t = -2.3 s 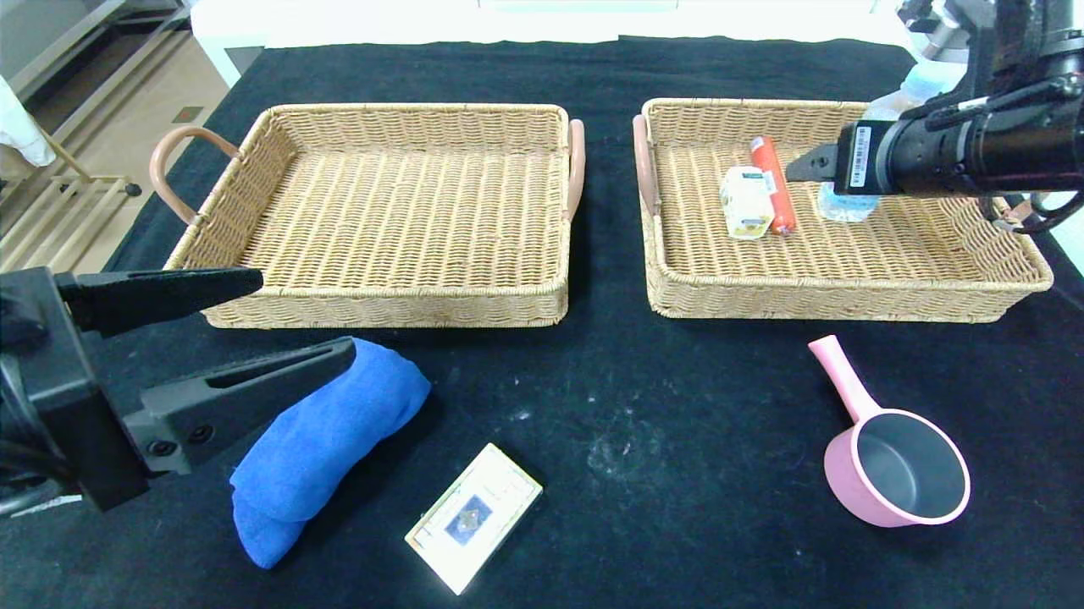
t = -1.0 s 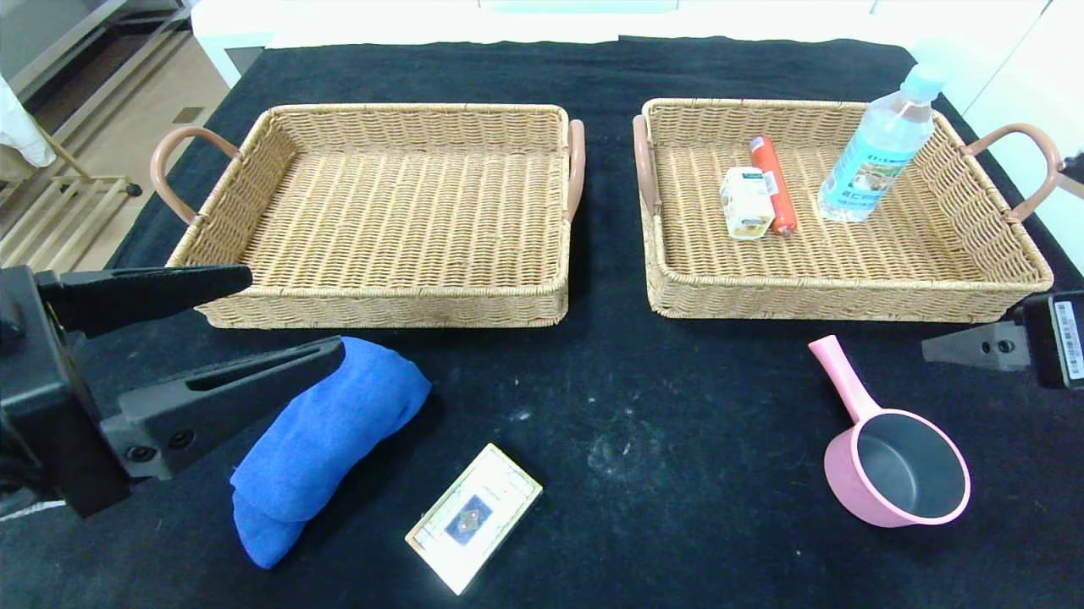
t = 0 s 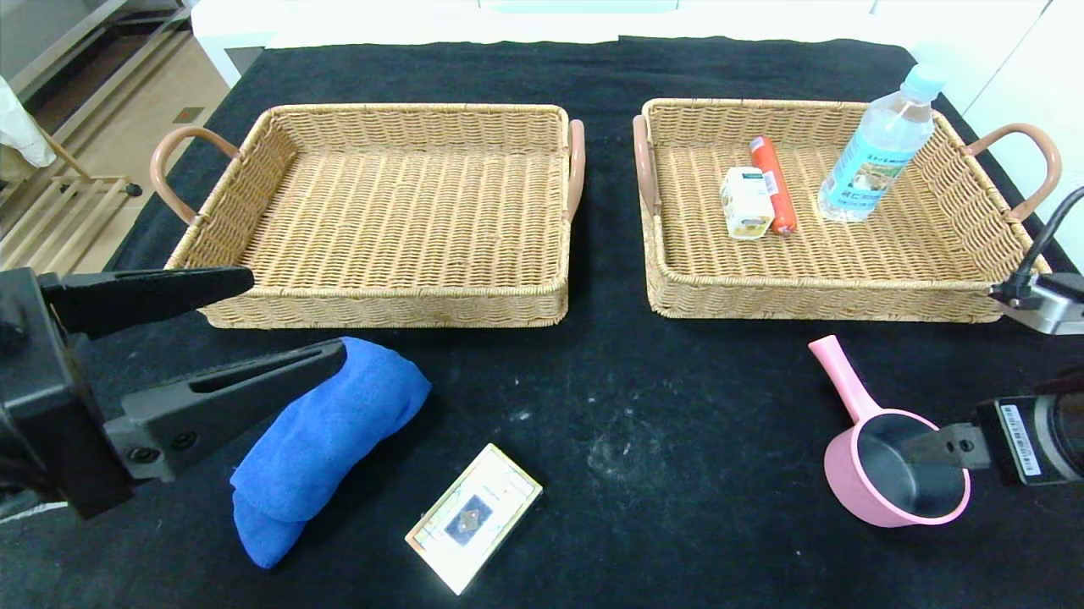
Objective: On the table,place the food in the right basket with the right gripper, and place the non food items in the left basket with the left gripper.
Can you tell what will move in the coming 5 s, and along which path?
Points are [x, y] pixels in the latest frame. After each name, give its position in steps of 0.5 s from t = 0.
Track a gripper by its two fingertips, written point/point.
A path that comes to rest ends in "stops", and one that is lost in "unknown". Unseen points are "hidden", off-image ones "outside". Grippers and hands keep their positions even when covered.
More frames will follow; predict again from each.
pink saucepan: [891, 453] [891, 453] [891, 453] [891, 453] [891, 453] [887, 447] [860, 423] [780, 422] [699, 421] [656, 427] [642, 435]
robot's right gripper: [912, 449]/[1020, 444] [879, 461]/[979, 459] [902, 468]/[956, 468] [925, 468]/[934, 468] [925, 468]/[934, 468] [921, 464]/[930, 464] [892, 442]/[900, 442] [814, 421]/[822, 421] [731, 426]/[739, 425] [693, 439]/[701, 439] [672, 446]/[700, 444]

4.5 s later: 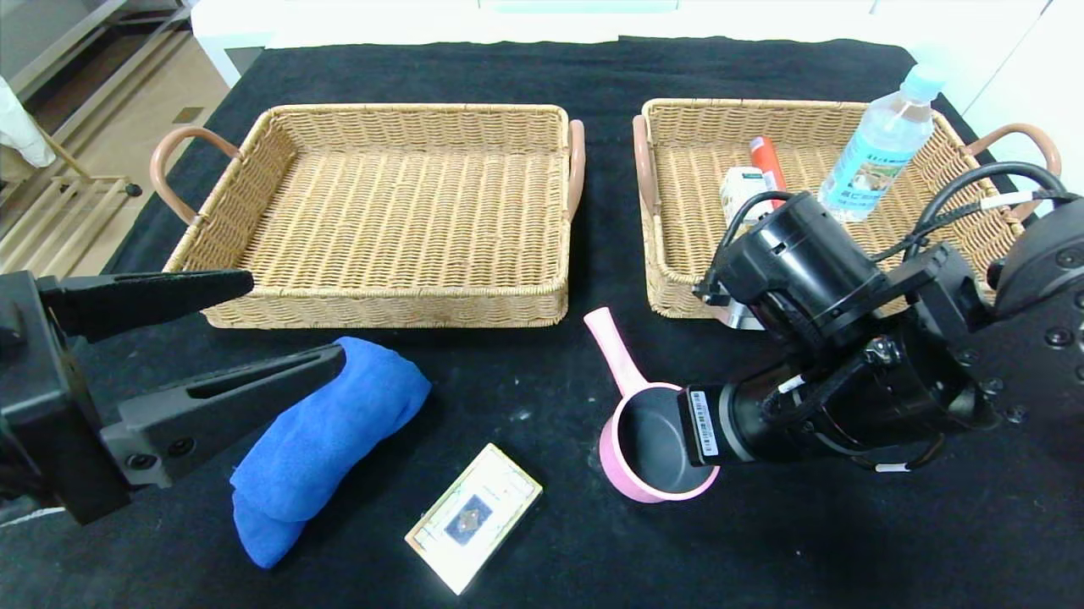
robot's left gripper: [248, 283]/[328, 358] [248, 283]/[328, 357] [246, 281]/[326, 356] [245, 280]/[325, 355] [246, 281]/[326, 356] [250, 286]/[330, 360] [259, 295]/[339, 370] [270, 303]/[350, 380] [277, 307]/[356, 385] [267, 374]/[338, 466] [217, 381]/[305, 463]
robot's right gripper: [691, 440]/[700, 440] [670, 446]/[702, 445] [649, 445]/[722, 441] [666, 426]/[754, 410] [735, 386]/[824, 353] [849, 334]/[920, 297] [953, 349]/[1001, 303] [937, 357]/[989, 313] [941, 394]/[994, 342] [940, 412]/[992, 355] [940, 414]/[991, 357]

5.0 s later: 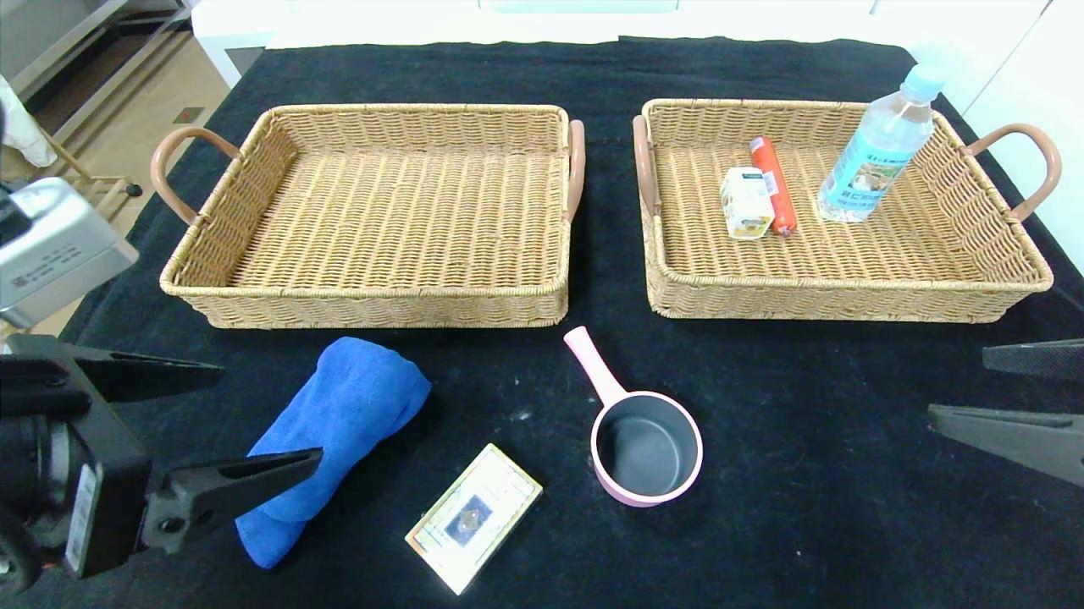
rolled blue towel: [325, 443] [325, 443] [325, 443] [325, 443] [325, 444] [323, 445] [324, 434] [326, 383] [323, 260] [339, 179] [367, 149]
robot's left gripper: [217, 381]/[305, 463] [252, 388]/[345, 452] [264, 405]/[355, 458] [284, 405]/[372, 449] [294, 414]/[374, 455] [320, 431]/[343, 443] [325, 432]/[340, 440] [320, 389]/[336, 398] [304, 277]/[322, 284] [319, 184]/[338, 190] [349, 151]/[366, 153]

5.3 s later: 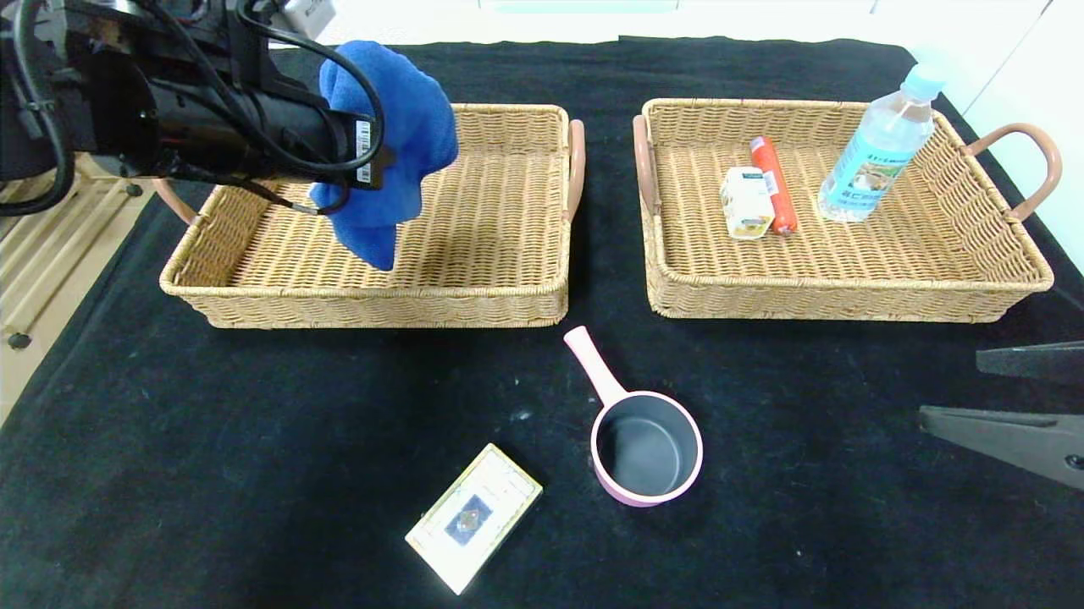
rolled blue towel: [383, 145] [389, 163] [412, 200] [423, 220] stops
robot's left gripper: [365, 154]/[381, 156] [372, 170]/[387, 172] [351, 171]/[407, 178] [338, 168]/[411, 177] [351, 176]/[434, 190] [382, 229]/[472, 260] [395, 319]/[482, 373] [410, 380]/[486, 457] [428, 423]/[494, 516] [441, 450]/[504, 546] [446, 462]/[509, 557]

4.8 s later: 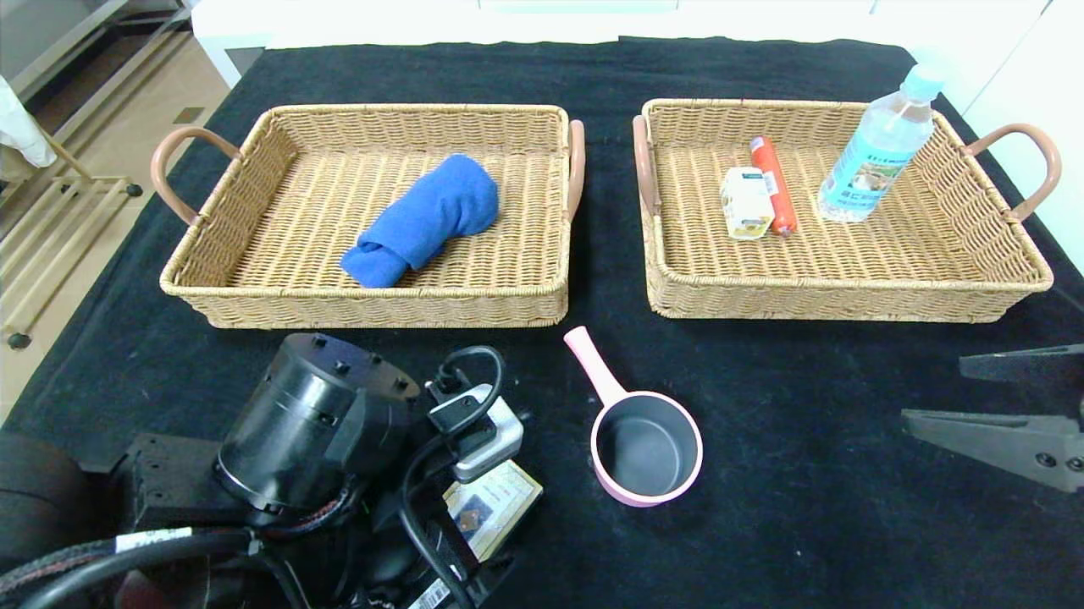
cream card box: [474, 518] [474, 518] [473, 516] [470, 499] [466, 476] [431, 402] [377, 293] [331, 204] [320, 190] stops
robot's left gripper: [443, 458]/[506, 554] [446, 462]/[509, 556] [458, 479]/[497, 538] [457, 484]/[494, 539] [454, 464]/[492, 518] [436, 384]/[483, 435] [362, 256]/[418, 290] [300, 193]/[358, 210] [284, 184]/[339, 192] [292, 183]/[343, 187] [286, 180]/[353, 184]

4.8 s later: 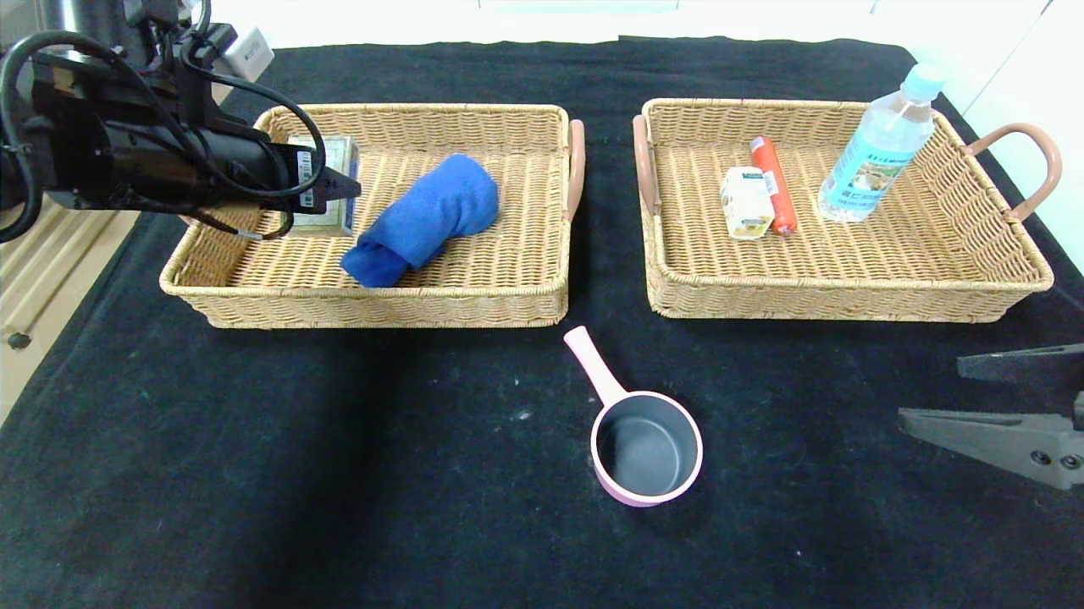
cream card box: [320, 186] [332, 202] [337, 210] [337, 210] hidden [337, 210] hidden hidden [337, 210] stops
robot's left gripper: [289, 182]/[347, 187] [282, 179]/[358, 184] [281, 179]/[366, 185] [295, 167]/[389, 178] [329, 213]/[436, 224] [388, 295]/[501, 298] [445, 349]/[559, 361] [480, 388]/[593, 409] [506, 427]/[616, 453] [514, 437]/[620, 462] [518, 439]/[620, 465]

